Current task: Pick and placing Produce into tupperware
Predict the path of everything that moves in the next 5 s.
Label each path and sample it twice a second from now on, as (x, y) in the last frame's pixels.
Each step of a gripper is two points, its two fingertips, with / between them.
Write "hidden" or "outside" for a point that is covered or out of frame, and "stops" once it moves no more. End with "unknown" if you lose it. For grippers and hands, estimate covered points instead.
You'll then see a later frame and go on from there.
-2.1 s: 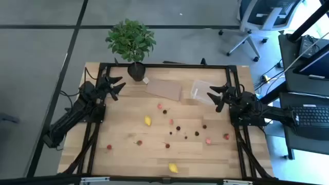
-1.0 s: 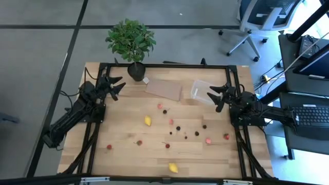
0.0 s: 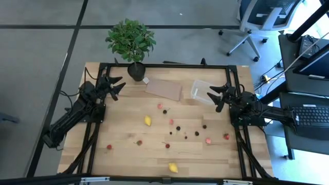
robot's left gripper: (123, 78)/(125, 83) (123, 78)/(125, 83) (123, 78)/(125, 83) (123, 78)/(125, 83) (122, 77)/(125, 82) (122, 76)/(125, 82) (121, 76)/(125, 81) (121, 76)/(125, 81) (122, 76)/(125, 81) (128, 88)/(128, 94) (130, 92)/(130, 100)
robot's right gripper: (207, 93)/(210, 87) (208, 92)/(210, 86) (208, 92)/(210, 87) (208, 91)/(209, 87) (209, 91)/(210, 86) (209, 90)/(211, 85) (215, 87)/(218, 79) (213, 79)/(216, 71) (204, 90)/(206, 82) (196, 104)/(199, 96) (202, 109)/(210, 104)

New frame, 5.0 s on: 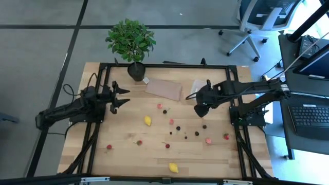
robot's right gripper: (202, 109)/(210, 104) (203, 121)/(211, 117) (205, 128)/(212, 124) (203, 130)/(210, 126) (202, 128)/(207, 124) (203, 127)/(206, 126) (202, 126)/(204, 125) (201, 100)/(204, 98) (201, 84)/(204, 83) (200, 92)/(203, 90) (203, 97)/(205, 96)

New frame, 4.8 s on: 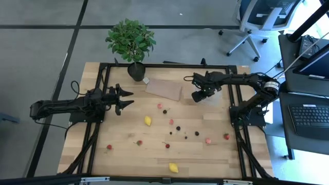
robot's right gripper: (203, 97)/(205, 96) (202, 98)/(206, 96) (201, 96)/(205, 94) (194, 96)/(198, 94) (189, 122)/(192, 119) (192, 127)/(196, 121) (192, 130)/(198, 123) (195, 135)/(201, 129) (194, 137)/(200, 132) (194, 138)/(198, 133) (195, 137)/(197, 134)

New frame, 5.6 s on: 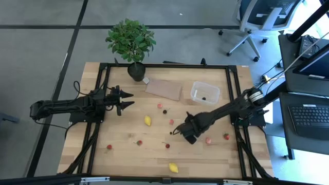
robot's right gripper: (197, 131)/(199, 129) (204, 103)/(207, 102) (199, 91)/(202, 90) (198, 94)/(201, 93) (197, 94)/(202, 92) (200, 98)/(207, 95) (220, 125)/(228, 123) (224, 136)/(232, 134) (222, 138)/(229, 136) stops

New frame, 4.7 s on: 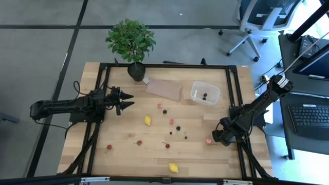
red strawberry: hidden hidden hidden hidden hidden (203, 95) (204, 99) (199, 99) (196, 99) stops
robot's right gripper: (223, 137)/(228, 136) (221, 139)/(225, 138) (206, 116)/(211, 115) (202, 84)/(206, 83) (199, 90)/(203, 89) (198, 96)/(203, 95) (201, 98)/(205, 98) (199, 96)/(205, 96) (197, 105)/(202, 102) (206, 134)/(212, 131) (205, 140)/(210, 137)

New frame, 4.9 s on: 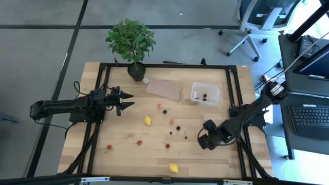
robot's right gripper: (205, 140)/(209, 137) (206, 143)/(210, 139) (208, 142)/(210, 140) (204, 131)/(206, 130) (207, 93)/(210, 93) (199, 91)/(201, 91) (199, 95)/(202, 95) (196, 96)/(202, 95) (181, 102)/(186, 97) (183, 133)/(185, 125) (186, 142)/(187, 135)

